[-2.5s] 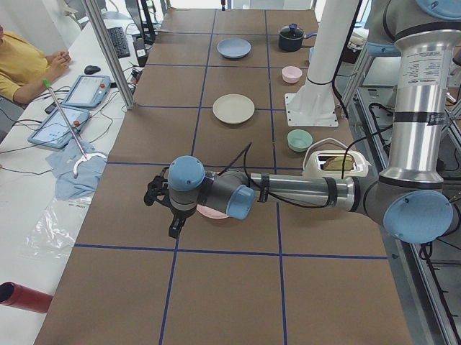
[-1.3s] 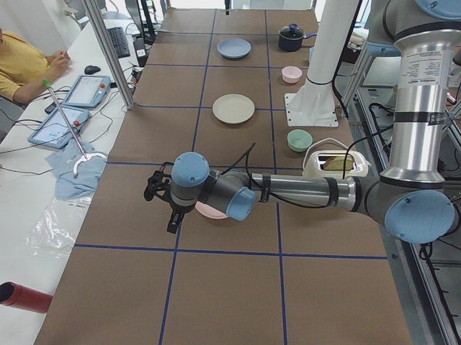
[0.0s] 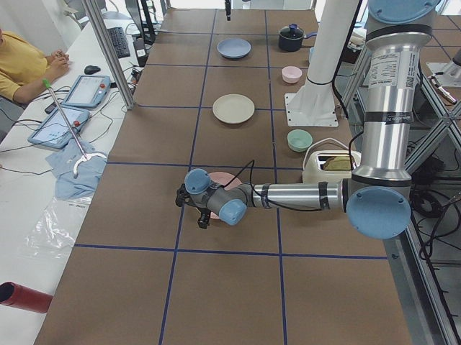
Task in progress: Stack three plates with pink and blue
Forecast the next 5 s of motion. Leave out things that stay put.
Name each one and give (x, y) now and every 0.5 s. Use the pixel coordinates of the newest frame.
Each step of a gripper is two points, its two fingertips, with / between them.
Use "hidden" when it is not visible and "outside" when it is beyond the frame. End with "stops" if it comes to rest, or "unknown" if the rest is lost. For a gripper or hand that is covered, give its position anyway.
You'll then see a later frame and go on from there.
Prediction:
pink plate: (220, 196) (219, 188) (219, 181) (224, 147) (233, 106) stops
robot's left gripper: (208, 223)/(214, 204) (213, 223)/(219, 206) (216, 212)/(217, 209) (209, 165)/(209, 164) (230, 117)/(230, 116) (236, 112)/(236, 112) (236, 120)/(235, 111) (227, 111)/(227, 95) stops
robot's right gripper: (230, 20)/(229, 16) (230, 21)/(229, 16) (230, 21)/(229, 16) (229, 21)/(228, 17) (229, 22)/(228, 18) (229, 23)/(228, 19) (230, 23)/(228, 19) (232, 28)/(230, 24) (232, 37)/(230, 32) (232, 40)/(230, 37) (231, 42)/(230, 41)

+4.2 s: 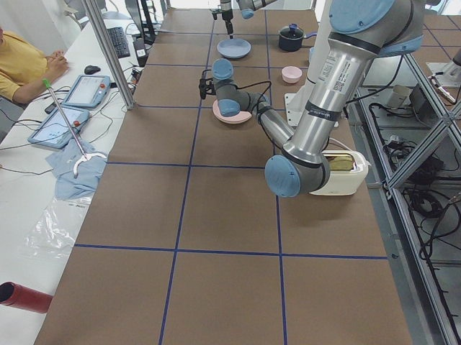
blue plate: (234, 48) (234, 49) (232, 50) (227, 54) (226, 71) (224, 88) (233, 97) (234, 102) (233, 106) stops
robot's left gripper: (224, 111)/(224, 94) (225, 111)/(224, 94) (225, 111)/(225, 93) (226, 107)/(225, 89) (222, 103)/(221, 85) (216, 100)/(215, 81) (214, 100)/(214, 81) (215, 100)/(214, 81) (215, 101)/(214, 82) (213, 119)/(215, 101) (198, 154)/(204, 136)
robot's right gripper: (232, 39)/(230, 35) (232, 41)/(230, 38) (230, 42)/(230, 42) (227, 40)/(227, 40) (223, 51)/(223, 51) (232, 78)/(232, 77) (241, 87)/(241, 87) (240, 89)/(241, 88) (235, 85)/(240, 83) (224, 64)/(229, 59) (216, 32)/(219, 26)

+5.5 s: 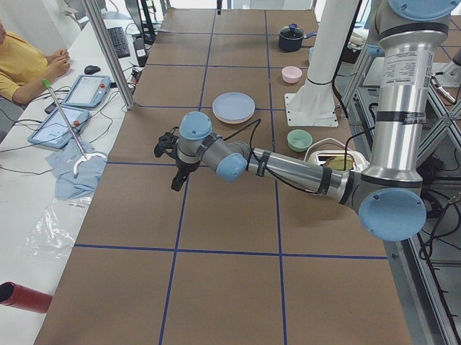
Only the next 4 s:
robot's left gripper: (178, 188)/(190, 169) (167, 213)/(181, 193) (168, 217)/(182, 196) (176, 212)/(189, 191) (176, 209)/(189, 187) (174, 210)/(187, 189) (169, 209)/(181, 188) (167, 210)/(179, 188) (168, 216)/(179, 194)

